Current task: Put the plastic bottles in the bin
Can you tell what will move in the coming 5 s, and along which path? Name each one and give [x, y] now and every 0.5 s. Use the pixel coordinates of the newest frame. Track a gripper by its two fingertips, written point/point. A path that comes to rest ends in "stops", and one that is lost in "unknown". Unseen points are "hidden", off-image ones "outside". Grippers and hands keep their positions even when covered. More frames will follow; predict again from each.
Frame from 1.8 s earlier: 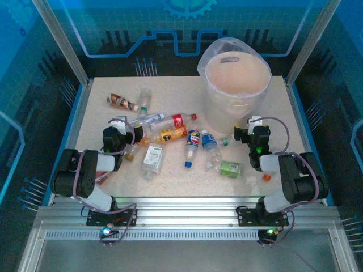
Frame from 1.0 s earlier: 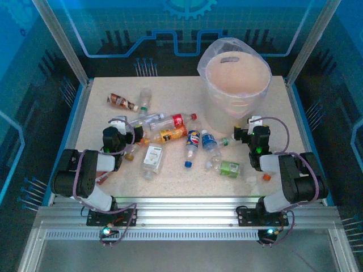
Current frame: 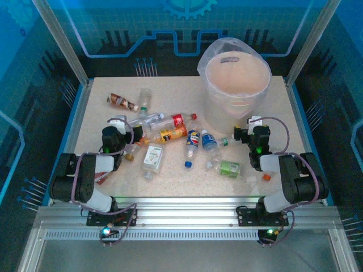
amber tea bottle with red label: [107, 167] [107, 167] [107, 167] [107, 167] [107, 167] [107, 167] [107, 167] [107, 168] [106, 163] [105, 156] [135, 124]
robot's left gripper: [120, 126]/[138, 126] [112, 116]/[132, 115] [106, 120]/[124, 115] [108, 138]/[125, 128] [104, 144]/[125, 137] [103, 145]/[123, 152] [104, 157]/[122, 165] [103, 162]/[120, 169] [105, 164]/[116, 169] [105, 150]/[116, 156] [124, 114]/[136, 118]
robot's right gripper: [239, 126]/[259, 126] [244, 121]/[264, 122] [254, 116]/[276, 120] [255, 124]/[277, 130] [259, 122]/[281, 129] [264, 121]/[287, 129] [265, 119]/[288, 127] [264, 119]/[288, 126] [265, 119]/[289, 126] [265, 118]/[288, 126] [260, 117]/[283, 124]

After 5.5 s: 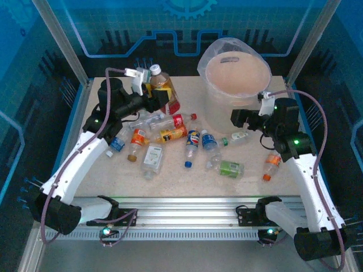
amber tea bottle with red label: [164, 91] [184, 91] [192, 91] [192, 92] [192, 93] [199, 82] [226, 52] [230, 63] [227, 74] [223, 83] [218, 89]
robot's left gripper: [161, 87]/[170, 91] [189, 86]/[192, 89] [191, 82]/[192, 86] [194, 90]/[194, 96] [193, 92]/[192, 99] [189, 90]/[190, 103] [149, 81]/[166, 85] [139, 84]/[159, 84] [136, 85]/[156, 83] [135, 88]/[155, 85] [133, 90]/[152, 85]
robot's right gripper: [234, 112]/[253, 112] [204, 114]/[213, 100] [195, 107]/[203, 91] [194, 109]/[204, 93] [187, 115]/[193, 99] [187, 110]/[191, 101] [217, 67]/[227, 64] [225, 77]/[235, 76] [225, 94]/[235, 92] [223, 102]/[231, 100] [215, 108]/[223, 105]

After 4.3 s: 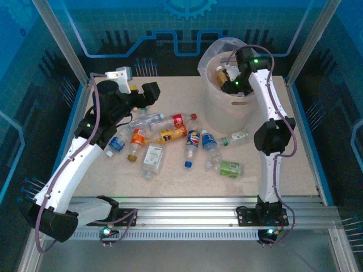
amber tea bottle with red label: [225, 81] [220, 86] [217, 91] hidden hidden hidden hidden hidden hidden hidden hidden
brown coffee bottle: hidden hidden hidden hidden [121, 102] [121, 102] [121, 102] [121, 104] [117, 105] [120, 82] [153, 74]
robot's left gripper: [136, 87]/[156, 84] [134, 90]/[153, 85] [133, 91]/[152, 86] [127, 92]/[145, 84] [109, 100]/[123, 87] [109, 103]/[120, 88] [111, 108]/[121, 93] [113, 111]/[121, 99] [111, 109]/[115, 101] [100, 75]/[106, 67] [156, 74]/[162, 69]
robot's right gripper: [224, 97]/[233, 95] [218, 107]/[226, 104] [213, 109]/[227, 103] [218, 94]/[236, 87] [229, 80]/[251, 73] [238, 74]/[263, 68] [241, 74]/[266, 70] [239, 76]/[265, 71] [239, 77]/[264, 73] [235, 77]/[260, 73] [202, 93]/[221, 84]

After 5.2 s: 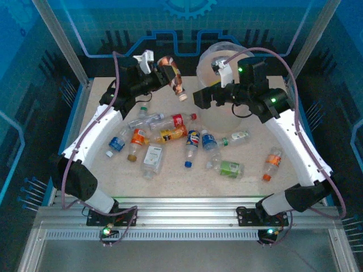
brown coffee bottle: [172, 76] [181, 76] [194, 70] [207, 65] [214, 69] [221, 73] [221, 86] hidden hidden hidden hidden
robot's left gripper: [169, 75]/[175, 71] [179, 75]/[184, 71] [176, 77]/[187, 69] [139, 75]/[152, 68] [119, 86]/[136, 78] [118, 91]/[135, 82] [118, 95]/[136, 85] [120, 101]/[138, 91] [129, 99]/[149, 93] [129, 95]/[148, 90] [137, 97]/[155, 94]
robot's right gripper: [194, 95]/[210, 87] [180, 100]/[192, 95] [182, 96]/[186, 94] [211, 79]/[217, 78] [219, 82]/[225, 81] [224, 90]/[230, 89] [226, 101]/[234, 97] [223, 102]/[237, 96] [225, 83]/[245, 76] [236, 70]/[260, 67] [243, 80]/[268, 82]

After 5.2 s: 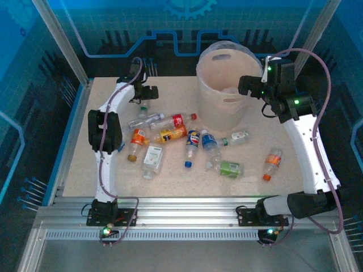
clear bottle with green neck band: [145, 101] [145, 101] [142, 101] [140, 91] [153, 87] [166, 84] [179, 89] [186, 92] [189, 95] [195, 93] [219, 68]
robot's left gripper: [136, 98]/[153, 96] [136, 101]/[153, 100] [137, 103]/[148, 103] [136, 90]/[145, 90] [135, 60]/[146, 59] [164, 79]/[174, 86] [182, 86]/[190, 98] [187, 89]/[194, 101] [190, 92]/[197, 104] [184, 85]/[198, 106] [162, 85]/[182, 104]
robot's right gripper: [245, 82]/[270, 85] [244, 82]/[268, 86] [243, 83]/[267, 86] [242, 82]/[266, 86] [237, 82]/[260, 85] [222, 85]/[240, 86] [194, 93]/[209, 91] [187, 98]/[199, 94] [184, 95]/[195, 93] [190, 90]/[199, 90] [222, 59]/[231, 60]

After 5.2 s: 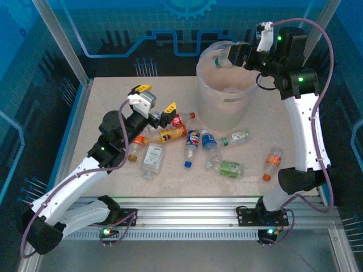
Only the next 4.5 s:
clear bottle with green neck band: [230, 56] [229, 60] [224, 75] [224, 81] hidden hidden hidden hidden hidden hidden
water bottle with blue label: hidden hidden hidden hidden hidden [119, 141] [119, 141] [118, 141] [116, 140] [112, 139]
robot's left gripper: [152, 87]/[174, 102] [135, 95]/[159, 100] [126, 102]/[149, 102] [125, 105]/[148, 104] [122, 113]/[145, 111] [115, 121]/[137, 120] [107, 135]/[128, 136] [109, 138]/[127, 139] [108, 140]/[124, 140] [105, 142]/[121, 141]
robot's right gripper: [229, 51]/[240, 53] [224, 54]/[236, 56] [215, 68]/[224, 72] [214, 77]/[225, 83] [214, 75]/[230, 81] [225, 62]/[244, 67] [235, 76]/[257, 80] [236, 77]/[259, 82] [235, 78]/[257, 82] [233, 79]/[255, 83]

